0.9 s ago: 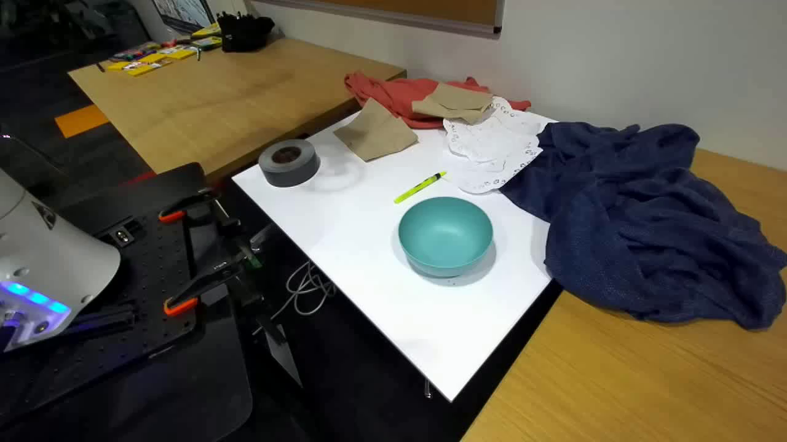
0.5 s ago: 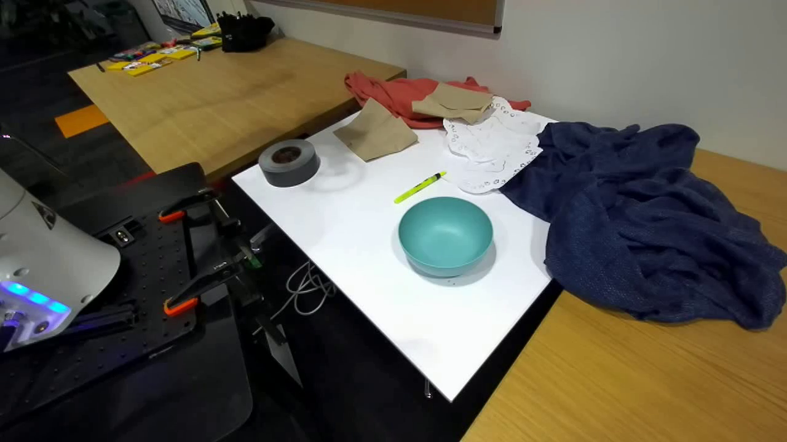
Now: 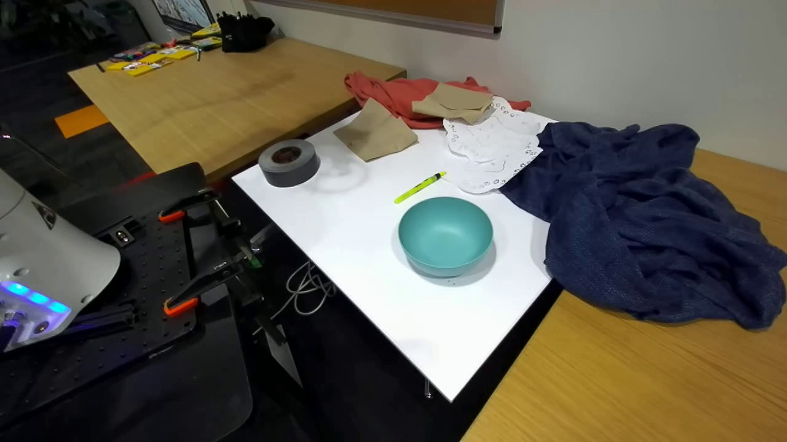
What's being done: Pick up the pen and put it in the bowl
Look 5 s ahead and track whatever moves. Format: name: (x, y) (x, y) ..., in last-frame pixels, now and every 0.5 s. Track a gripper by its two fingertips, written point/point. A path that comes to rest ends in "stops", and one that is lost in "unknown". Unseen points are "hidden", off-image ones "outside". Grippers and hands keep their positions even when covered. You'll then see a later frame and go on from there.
gripper: outside outside (346, 40)/(332, 31) (380, 107)/(362, 91) (390, 125)/(372, 108) (395, 131)/(376, 114) (418, 147)/(394, 130) (426, 160)/(403, 143) (430, 178)/(408, 161) (434, 188)/(413, 171) (432, 188)/(423, 181)

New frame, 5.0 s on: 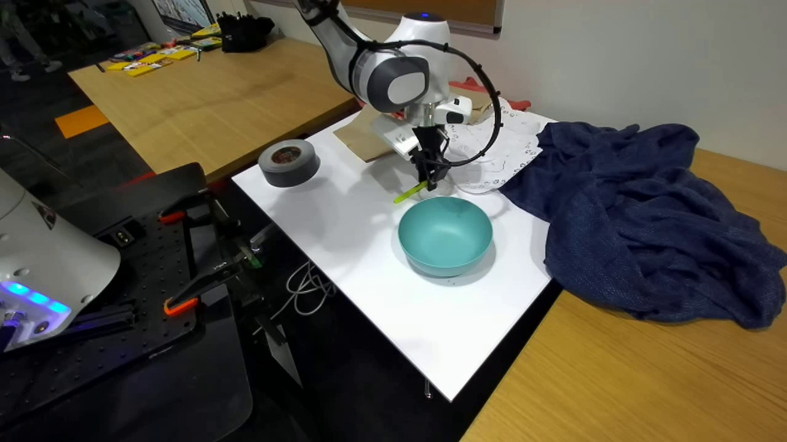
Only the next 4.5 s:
yellow highlighter pen: (419, 187) (422, 182) (432, 147) (434, 136) (446, 149) (456, 171) (459, 206) (456, 238) stops
gripper: (432, 188)/(423, 181) (433, 180)/(429, 177) (443, 145)/(440, 141) (446, 135)/(443, 130) (453, 146)/(452, 141) (470, 170)/(470, 165) (472, 201)/(473, 195) (471, 211)/(477, 192) (469, 191)/(475, 162) (461, 165)/(462, 138)

